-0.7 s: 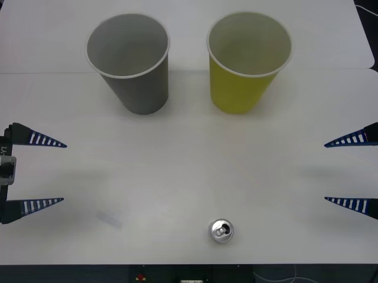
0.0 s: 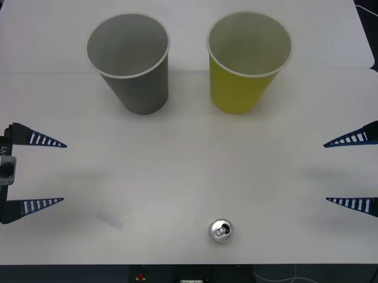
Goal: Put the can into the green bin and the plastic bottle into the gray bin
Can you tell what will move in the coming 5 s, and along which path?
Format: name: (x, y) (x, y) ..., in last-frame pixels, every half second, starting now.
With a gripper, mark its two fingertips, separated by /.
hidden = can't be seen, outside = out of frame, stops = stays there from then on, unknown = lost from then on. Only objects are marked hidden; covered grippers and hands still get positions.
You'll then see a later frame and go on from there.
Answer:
black soda can: (221, 231) (221, 231) (221, 231) (221, 231) (221, 231) (221, 230) (221, 229) (223, 228) (225, 224) (226, 214) (236, 190)
robot's right gripper: (329, 199)/(326, 150) (323, 218)/(312, 170) (306, 231)/(293, 184) (288, 240)/(276, 195) (263, 249)/(252, 204) (235, 256)/(227, 211) (222, 253)/(216, 214) (220, 236)/(219, 231) (219, 232)/(219, 231) (216, 220)/(216, 220) (226, 195)/(226, 194)

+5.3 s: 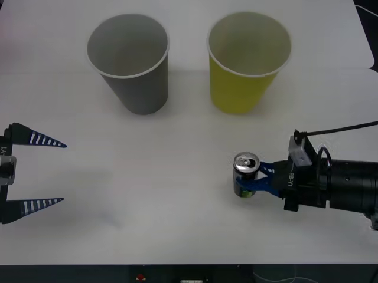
black soda can: (246, 175) (290, 141) (337, 109) (329, 59) (287, 25) (255, 13) (243, 29) (236, 84) hidden hidden hidden
robot's right gripper: (239, 177)/(239, 176) (276, 141)/(277, 141) (328, 108)/(329, 108) (324, 59)/(325, 59) (279, 26)/(279, 26) (248, 15)/(248, 15) (235, 17)/(246, 9) (233, 23)/outside (267, 42)/(290, 12) (292, 84)/(314, 48) (308, 125)/(325, 84)

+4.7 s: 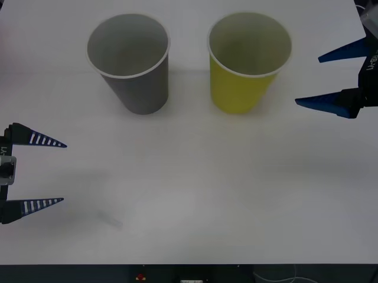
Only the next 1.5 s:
robot's right gripper: (300, 105)/(321, 67) (320, 147)/(332, 103) (344, 183)/(350, 136) (364, 196)/(363, 148)

